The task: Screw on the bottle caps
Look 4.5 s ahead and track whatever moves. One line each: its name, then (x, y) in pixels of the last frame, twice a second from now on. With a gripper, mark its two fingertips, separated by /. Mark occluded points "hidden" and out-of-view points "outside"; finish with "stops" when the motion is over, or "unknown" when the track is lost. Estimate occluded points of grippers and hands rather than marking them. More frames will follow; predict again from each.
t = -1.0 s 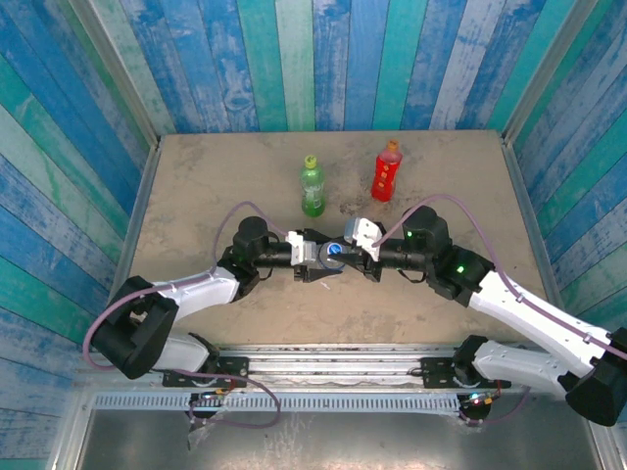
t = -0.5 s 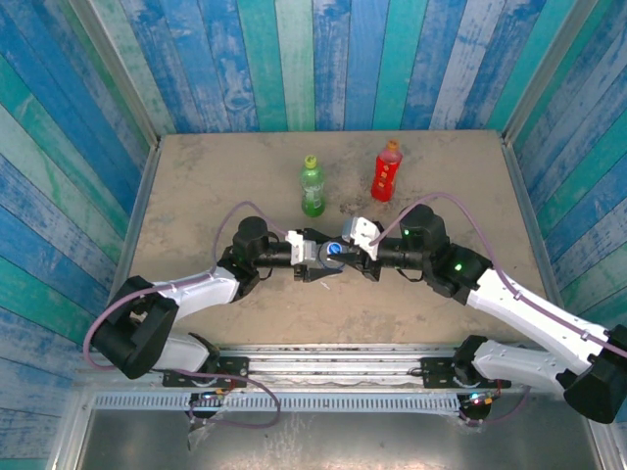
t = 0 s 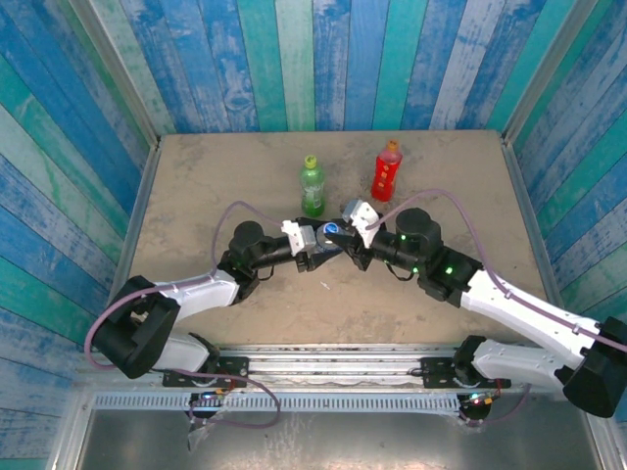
clear water bottle with blue label: (327, 238) (329, 237) (329, 238) (352, 212) stops
blue and white bottle cap: (331, 229) (332, 228) (333, 230) (359, 202) (359, 195) (356, 195) stops
robot's left gripper: (334, 225)/(341, 250) (334, 225)/(342, 249) (336, 228)/(343, 252) (312, 226)/(331, 252) (297, 234)/(320, 256) (289, 215)/(315, 236) (228, 200)/(262, 209) (202, 214)/(236, 215) (196, 209)/(229, 207) (197, 209)/(229, 207)
robot's right gripper: (328, 233)/(333, 224) (332, 237)/(344, 217) (326, 236)/(332, 226) (350, 206)/(359, 200) (352, 198)/(361, 194) (343, 193)/(363, 184) (393, 187)/(429, 175) (419, 218)/(455, 212) (421, 214)/(455, 210) (421, 211)/(455, 207)

